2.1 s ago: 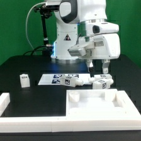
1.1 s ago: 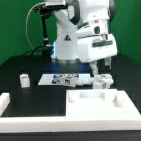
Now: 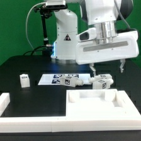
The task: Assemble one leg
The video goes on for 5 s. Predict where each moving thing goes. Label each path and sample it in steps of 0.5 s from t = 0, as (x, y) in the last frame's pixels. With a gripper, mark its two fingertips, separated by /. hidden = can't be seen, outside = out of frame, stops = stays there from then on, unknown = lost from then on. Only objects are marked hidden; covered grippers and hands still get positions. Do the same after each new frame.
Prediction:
white table leg with markers: (102, 84) (102, 84) (102, 84) (102, 84) (102, 84) (102, 84) (102, 84) (102, 84) (101, 80) (100, 75) (100, 70)
gripper: (99, 75)/(118, 73) (92, 77)/(108, 77) (88, 76)/(104, 76) (90, 75)/(105, 76) (91, 79)/(106, 81) (92, 80)/(106, 83) (93, 82)/(107, 85) (97, 83)/(103, 84) (94, 74)/(101, 74) (95, 65)/(102, 65) (96, 68)/(105, 66)

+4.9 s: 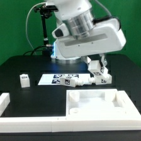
white table leg with markers: (98, 70) (107, 72) (116, 73) (114, 75) (104, 77) (113, 78) (116, 79) (118, 87) (119, 93) (121, 95) (122, 96)
gripper: (94, 67)/(102, 66) (101, 69)/(110, 67) (112, 70)/(122, 68) (113, 69)/(123, 67) (97, 70)/(108, 69) (107, 72)/(118, 71) (110, 72)/(121, 71) (114, 79)/(125, 78) (113, 86)/(124, 85) (114, 89)/(125, 88) (115, 90)/(126, 90)

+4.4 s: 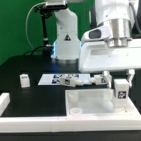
white table leg with markers: (121, 95) (122, 96) (124, 97) (124, 97) (123, 97) (122, 97) (121, 97) (122, 97) stops
gripper: (115, 88)/(126, 87) (116, 90)/(127, 90) (110, 91)/(132, 90) (115, 87)/(140, 84) (104, 95)/(131, 93) (111, 94)/(122, 94) (116, 96)/(117, 96) (119, 91)/(121, 91) (112, 90)/(138, 89) (112, 93)/(139, 93) (118, 93)/(131, 94)

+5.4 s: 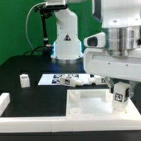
gripper: (116, 93)/(127, 95) (120, 93)/(124, 97) (117, 93)/(127, 98) (106, 93)/(131, 96) (110, 93)/(136, 93) (116, 93)/(127, 94) (120, 93)/(125, 96) (113, 92)/(129, 97) (107, 93)/(132, 94) (112, 94)/(130, 93) (114, 93)/(124, 94)

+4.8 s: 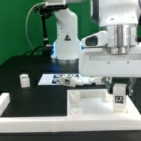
gripper: (115, 93)/(126, 94) (117, 92)/(122, 95) (115, 91)/(125, 96) (108, 92)/(133, 95) (107, 94)/(133, 94) (115, 93)/(126, 94) (120, 92)/(126, 95) (118, 92)/(128, 97) (109, 92)/(133, 95) (108, 94)/(132, 94) (114, 94)/(125, 95)

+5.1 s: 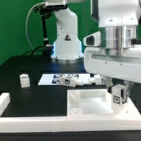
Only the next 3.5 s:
gripper: (114, 93)/(124, 95) (117, 92)/(119, 96) (111, 92)/(126, 97) (109, 93)/(133, 96) (111, 94)/(133, 95) (113, 94)/(124, 95) (112, 93)/(124, 95) (109, 78)/(134, 80)

